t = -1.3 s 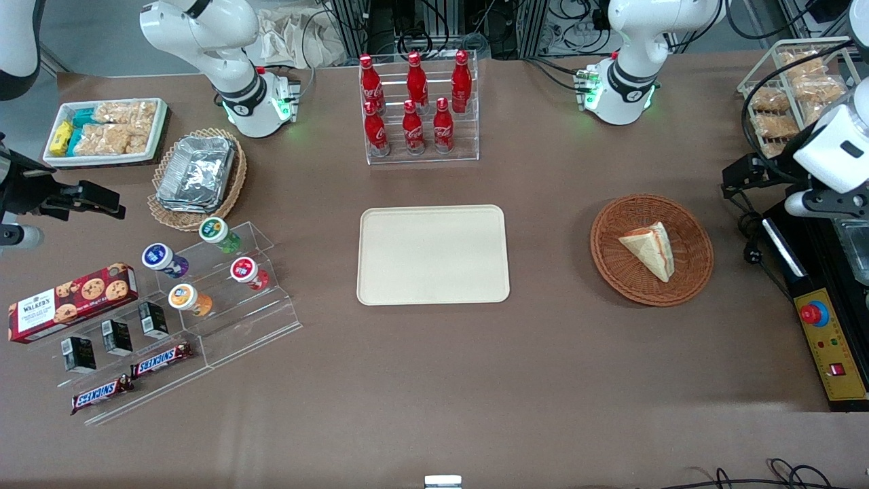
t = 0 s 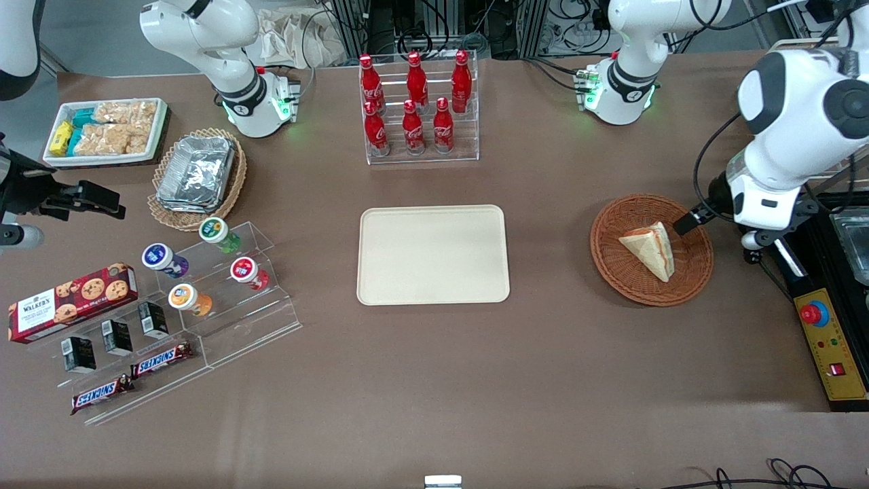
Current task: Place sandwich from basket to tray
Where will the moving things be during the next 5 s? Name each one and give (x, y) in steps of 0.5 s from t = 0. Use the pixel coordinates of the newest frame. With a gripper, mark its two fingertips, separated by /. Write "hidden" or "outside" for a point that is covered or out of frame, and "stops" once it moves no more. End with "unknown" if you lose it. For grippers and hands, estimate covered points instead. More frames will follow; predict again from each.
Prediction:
triangular sandwich: (652, 249) (652, 249) (652, 249) (652, 248) (653, 247) (653, 247) (680, 230) (706, 213) (642, 211) (566, 217) (518, 245)
gripper: (679, 232)/(712, 209) (661, 238)/(688, 214) (657, 246)/(680, 223) (650, 247)/(672, 225) (647, 248)/(664, 229) (644, 247)/(653, 238) (658, 232)/(667, 228) (701, 201)/(713, 198) (654, 188)/(668, 187) (560, 196)/(572, 195) (505, 226)/(517, 224)

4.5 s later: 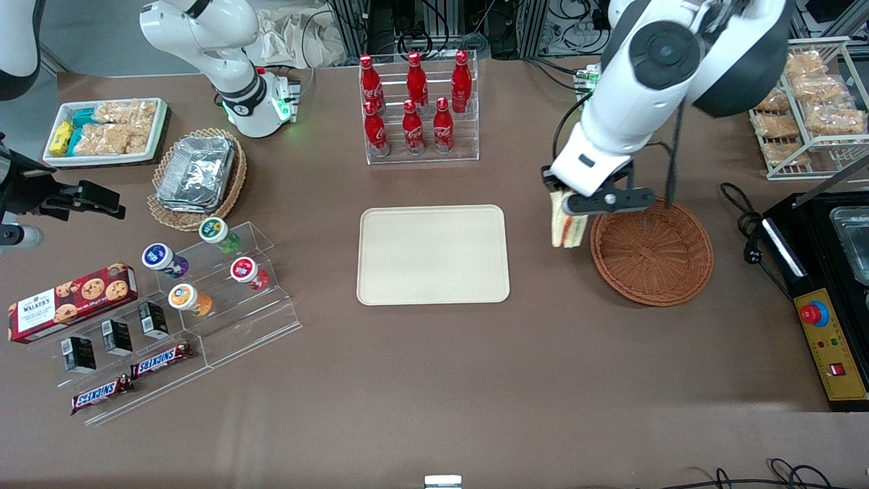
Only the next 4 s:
triangular sandwich: (566, 217) (518, 245) (490, 259) (483, 261) stops
gripper: (560, 196)/(572, 195) (505, 226)/(517, 224) (485, 246)/(495, 245) (477, 249)/(486, 248) (471, 253)/(492, 251) (466, 255)/(502, 250) (487, 240)/(530, 231) (590, 201)/(643, 195) (707, 178)/(764, 178)

